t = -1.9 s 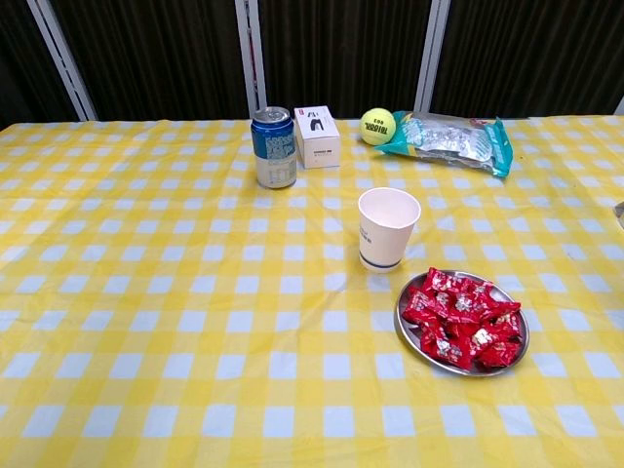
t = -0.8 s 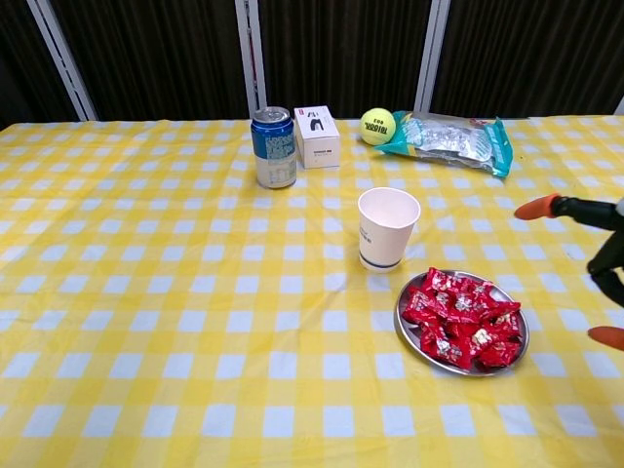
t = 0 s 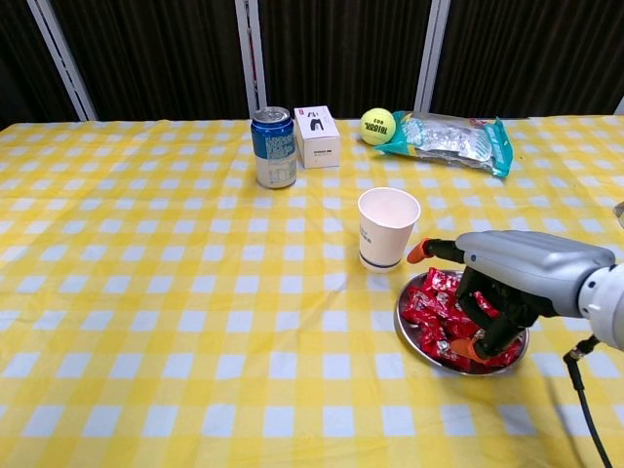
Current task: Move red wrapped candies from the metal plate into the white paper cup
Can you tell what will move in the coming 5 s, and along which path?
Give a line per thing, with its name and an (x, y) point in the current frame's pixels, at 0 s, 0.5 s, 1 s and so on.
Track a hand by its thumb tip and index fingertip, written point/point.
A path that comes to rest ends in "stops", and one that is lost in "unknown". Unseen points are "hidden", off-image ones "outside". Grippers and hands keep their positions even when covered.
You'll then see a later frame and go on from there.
red wrapped candy: (445, 284) (446, 286) (470, 310) (456, 292) (445, 230) (409, 172) (394, 180) (382, 193) hidden hidden hidden
red wrapped candy: (463, 308) (463, 311) (469, 333) (458, 316) (448, 256) (414, 201) (400, 209) hidden hidden hidden hidden
red wrapped candy: (462, 333) (462, 333) (468, 347) (468, 343) stops
red wrapped candy: (495, 332) (495, 332) (507, 334) (511, 326) stops
right robot hand: (450, 345)/(408, 260) (456, 348)/(423, 279) (455, 346)/(453, 328) (435, 323)/(443, 312) (420, 260)/(430, 253) (385, 201)/(395, 194) (372, 207)/(381, 201) (369, 209)/(364, 194) (366, 206)/(359, 184) (424, 255)/(391, 198) (482, 335)/(429, 247)

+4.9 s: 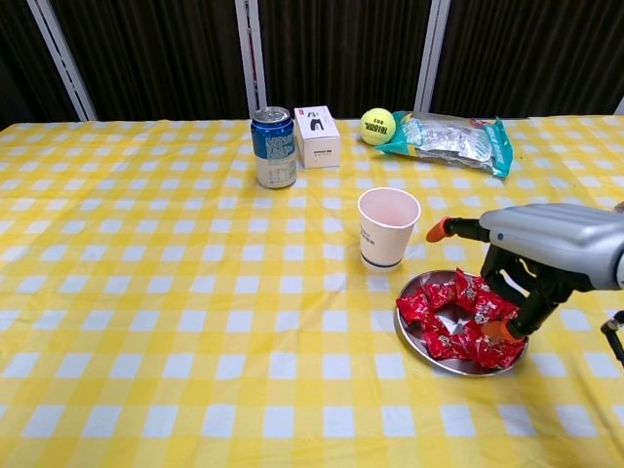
round metal plate: (462, 323) (462, 323) (469, 330) (474, 336) stops
red wrapped candy: (470, 290) (468, 291) (468, 293) (461, 286) (439, 218) (403, 180) (392, 180) hidden hidden hidden hidden
red wrapped candy: (439, 294) (438, 294) (448, 302) (458, 309) stops
red wrapped candy: (412, 307) (412, 307) (421, 310) (428, 312) stops
red wrapped candy: (443, 345) (444, 343) (452, 349) (460, 355) stops
red wrapped candy: (511, 326) (511, 326) (517, 330) (523, 333) stops
red wrapped candy: (497, 349) (491, 344) (499, 353) (505, 361) stops
right robot hand: (482, 329)/(427, 240) (484, 360)/(436, 276) (461, 332)/(446, 291) (437, 302)/(448, 295) (413, 239)/(425, 232) (381, 201)/(391, 193) (375, 202)/(374, 185) (384, 202)/(375, 173) (409, 215)/(392, 174) (469, 306)/(433, 245) (480, 352)/(440, 285)

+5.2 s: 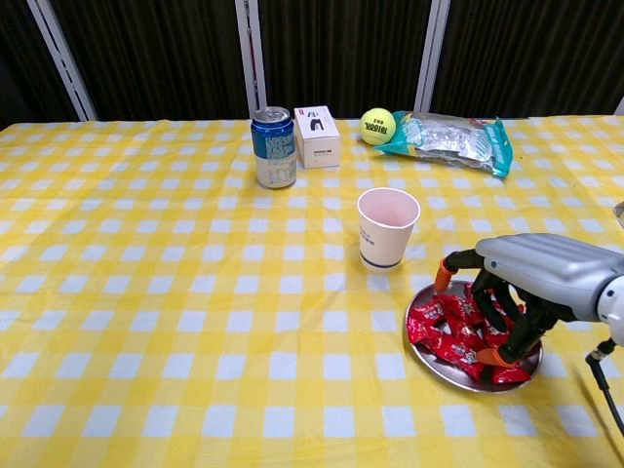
red wrapped candy: (460, 309) (469, 317) (462, 294) (449, 242) (411, 184) (382, 172) (387, 178) (388, 201) (383, 223) stops
red wrapped candy: (466, 334) (470, 335) (476, 319) (464, 271) (428, 214) (398, 202) (400, 207) (382, 223) hidden hidden hidden
red wrapped candy: (461, 356) (462, 348) (455, 334) stops
red wrapped candy: (501, 318) (503, 327) (510, 337) (505, 333) stops
red wrapped candy: (523, 333) (531, 341) (538, 338) (533, 339) stops
red wrapped candy: (505, 361) (504, 367) (497, 371) stops
right robot hand: (476, 356)/(439, 292) (472, 347)/(460, 311) (457, 312)/(460, 294) (443, 263)/(447, 242) (406, 207)/(410, 184) (378, 193)/(381, 173) (382, 197)/(386, 179) (398, 208)/(396, 188) (408, 215)/(400, 190) (474, 306)/(442, 252) (462, 340)/(433, 281)

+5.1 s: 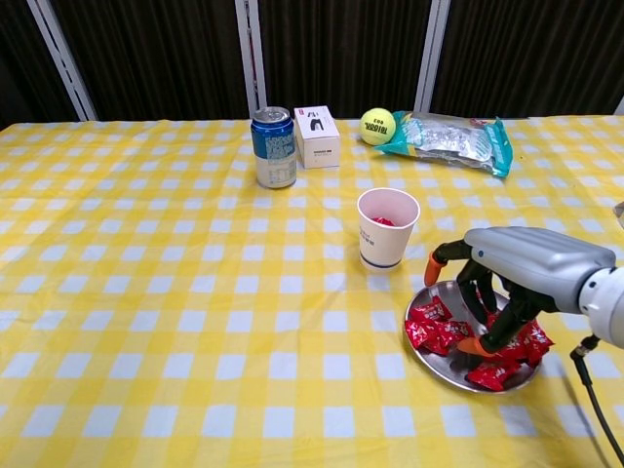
red wrapped candy: (430, 312) (437, 320) (449, 317) (453, 264) (433, 194) (407, 189) (392, 201) (381, 203) stops
red wrapped candy: (423, 334) (426, 334) (435, 318) (440, 263) (420, 194) (396, 192) (391, 210) (393, 218) stops
red wrapped candy: (455, 334) (450, 344) (442, 356) stops
red wrapped candy: (532, 339) (529, 346) (523, 357) stops
red wrapped candy: (493, 371) (488, 371) (481, 372) stops
right robot hand: (457, 345)/(429, 286) (450, 351)/(431, 305) (443, 336)/(437, 309) (439, 278)/(439, 259) (419, 210)/(419, 191) (397, 207)/(397, 184) (386, 212)/(382, 182) (375, 202)/(366, 164) (422, 260)/(402, 214) (488, 329)/(462, 281) (515, 341)/(487, 292)

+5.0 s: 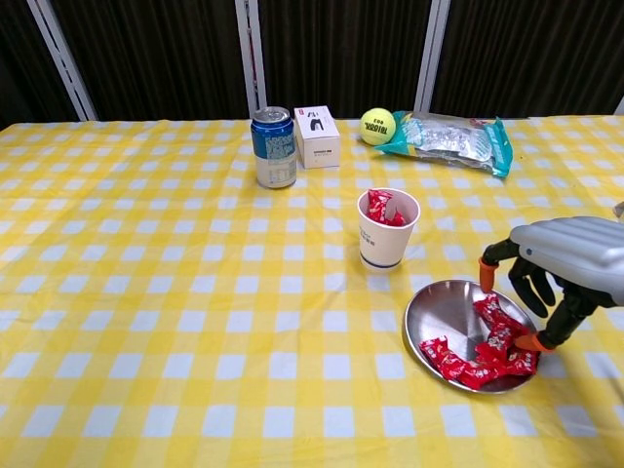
red wrapped candy: (441, 356) (443, 352) (439, 342) (435, 334) (435, 330) (434, 322) stops
red wrapped candy: (491, 311) (492, 318) (480, 319) (470, 318) (469, 308) (446, 266) (421, 192) (393, 149) (392, 152) (429, 186) (403, 175)
red wrapped candy: (500, 341) (495, 342) (481, 340) (478, 340) (480, 327) (464, 285) (438, 210) (407, 165) (406, 167) (442, 201) (415, 190)
red wrapped candy: (521, 359) (512, 363) (493, 362) (482, 360) (477, 348) (470, 322) (468, 317) stops
red wrapped candy: (481, 372) (475, 371) (458, 365) (446, 357) (443, 356) (436, 355) stops
right robot hand: (515, 341)/(487, 292) (520, 361)/(495, 315) (503, 365)/(479, 320) (492, 366)/(469, 321) (482, 349)/(469, 314) (459, 300)/(449, 270) (430, 223)/(428, 195) (400, 178)/(400, 153) (399, 181)/(399, 155) (434, 214)/(434, 189) (408, 203)/(408, 178)

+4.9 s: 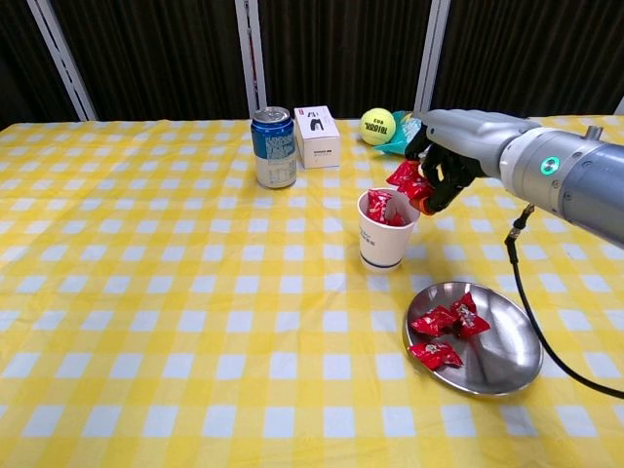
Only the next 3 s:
red wrapped candy: (406, 175) (393, 177) (387, 200) stops
red wrapped candy: (417, 189) (406, 192) (402, 201) (397, 200) (394, 212) stops
right robot hand: (410, 202)/(410, 177) (399, 207)/(400, 180) (396, 214)/(391, 191) (397, 202)/(390, 172) (407, 192)/(400, 156) (482, 176)/(467, 124) outside

